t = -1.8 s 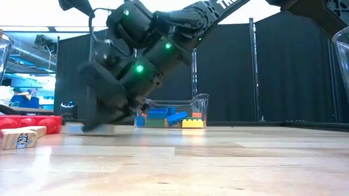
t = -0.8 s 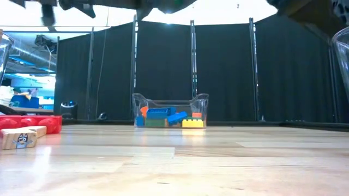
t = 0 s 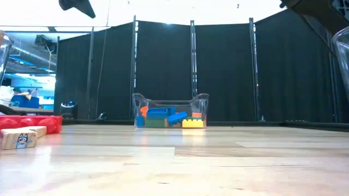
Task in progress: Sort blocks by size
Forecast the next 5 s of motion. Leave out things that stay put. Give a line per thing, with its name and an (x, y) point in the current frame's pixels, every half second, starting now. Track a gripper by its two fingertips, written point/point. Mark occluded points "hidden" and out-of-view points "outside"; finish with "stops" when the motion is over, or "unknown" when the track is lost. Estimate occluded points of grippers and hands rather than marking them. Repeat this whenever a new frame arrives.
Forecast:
wooden block with blue cartoon print: (19, 139) (19, 139) (19, 139) (19, 139) (23, 139) (55, 137) (129, 132) stops
wooden block with orange side: (31, 133) (31, 133) (31, 133) (31, 133) (32, 133) (36, 132) (42, 131) stops
robot's left gripper: (94, 17)/(94, 17) (94, 17)/(94, 17) (94, 17)/(94, 17) (94, 18)/(95, 18) (95, 18)/(95, 18) (95, 18)/(95, 18) (94, 18)/(94, 18) (94, 20)/(94, 19) (89, 40)/(89, 40) (94, 37)/(94, 36) (94, 36)/(95, 36)
robot's right gripper: outside (52, 78)/(58, 82) (12, 80)/(13, 80) (9, 90)/(9, 90) (21, 116)/(21, 116) (66, 130)/(66, 130) (99, 83)/(99, 83) (40, 83)/(40, 83) (32, 85)/(32, 85) (36, 96)/(36, 96) (40, 116)/(40, 116)

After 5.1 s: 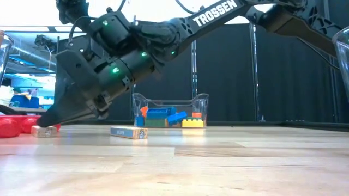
wooden block with blue cartoon print: (129, 132) (152, 132) (175, 131) (194, 131) (194, 131) (185, 119) (180, 124) (182, 127) stops
wooden block with orange side: (44, 131) (93, 131) (143, 131) (183, 131) (183, 131) (177, 129) (169, 132) stops
robot's right gripper: (43, 118)/(43, 118) (88, 138)/(88, 138) (176, 119)/(176, 119) (225, 44)/(226, 45) (176, 62)/(188, 75) (185, 130)/(201, 136) (197, 106)/(208, 110) (186, 111)/(192, 111) (181, 112)/(181, 112) (184, 117)/(184, 117) (181, 125)/(181, 125)

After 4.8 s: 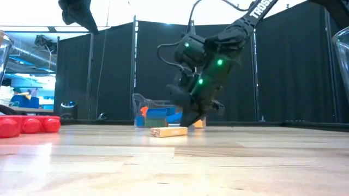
wooden block with blue cartoon print: (182, 127) (182, 127) (182, 127) (182, 127) (183, 127) (177, 128) (177, 128) (172, 123) (148, 93) (134, 75) hidden
robot's left gripper: (98, 33)/(98, 33) (98, 33)/(98, 33) (98, 33)/(98, 33) (98, 33)/(98, 33) (98, 33)/(98, 33) (97, 34)/(98, 33) (97, 34)/(98, 33) (98, 33)/(98, 33) (98, 33)/(98, 33) (95, 35)/(95, 35) (91, 37)/(91, 37)
robot's right gripper: (183, 125)/(183, 125) (174, 105)/(174, 105) (181, 103)/(181, 103) (178, 112)/(178, 112) (177, 120)/(177, 120) (167, 107)/(167, 107) (159, 92)/(160, 91) (175, 123)/(175, 119) (183, 133)/(183, 131) (95, 11)/(100, 17) outside

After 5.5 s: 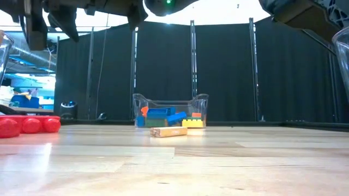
wooden block with orange side: (169, 132) (169, 132) (169, 132) (166, 132) (162, 131) (159, 131) (166, 132) hidden hidden hidden hidden
robot's left gripper: (78, 42)/(78, 41) (78, 42)/(78, 41) (82, 41)/(82, 41) (84, 41)/(84, 41) (87, 40)/(87, 39) (87, 40)/(87, 39) (87, 40)/(87, 39) (86, 40)/(87, 39) (86, 40)/(87, 40) (85, 40)/(85, 40) (84, 40)/(84, 40)
robot's right gripper: outside outside/(39, 10) (175, 87)/(167, 91) (173, 131)/(157, 129) (159, 134)/(154, 132) (151, 111)/(145, 110) (170, 138)/(160, 134) (145, 119)/(143, 118) outside outside outside

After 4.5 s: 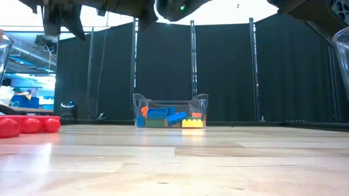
large red building brick: (33, 124) (33, 124) (33, 124) (33, 124) (51, 124) (143, 130) (180, 134) stops
large red building brick: (8, 127) (8, 127) (8, 127) (8, 127) (8, 127) (9, 127) (10, 127) (43, 128) (98, 128) (154, 128) (154, 128)
clear bin of wooden blocks: (3, 68) (3, 68) (3, 68) (3, 68) (3, 68) (3, 68) (3, 68) (6, 72) (10, 78) (14, 84) (14, 84)
robot's left gripper: (85, 40)/(85, 40) (84, 40)/(84, 40) (86, 39)/(86, 39) (56, 90)/(53, 91) (27, 117)/(24, 118) (108, 117)/(113, 105) (36, 94)/(37, 95) outside (45, 121)/(58, 115) (139, 99)/(150, 84) (110, 32)/(115, 16)
robot's right gripper: outside outside outside outside outside outside outside outside outside outside (178, 25)/(180, 33)

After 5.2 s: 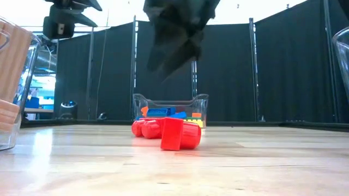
large red building brick: (180, 134) (180, 134) (180, 134) (180, 134) (180, 134) (180, 134) (180, 134) (180, 134) (175, 134) (160, 134) (160, 134)
large red building brick: (154, 128) (157, 127) (165, 126) hidden hidden hidden hidden hidden hidden hidden hidden
robot's left gripper: (97, 26)/(101, 10) (90, 30)/(93, 15) (91, 30)/(93, 15) (91, 30)/(92, 16) (91, 31)/(92, 16) (91, 31)/(92, 16) (89, 30)/(89, 15) (84, 34)/(84, 20) (85, 36)/(85, 22) (87, 37)/(88, 24) (87, 38)/(87, 25)
robot's right gripper: (151, 60)/(161, 70) (140, 135)/(165, 134) (153, 138)/(165, 137) (227, 1)/(234, 15) outside outside outside/(235, 26) (206, 60)/(174, 68) (191, 122)/(158, 110) (187, 118)/(163, 107) (165, 58)/(184, 79)

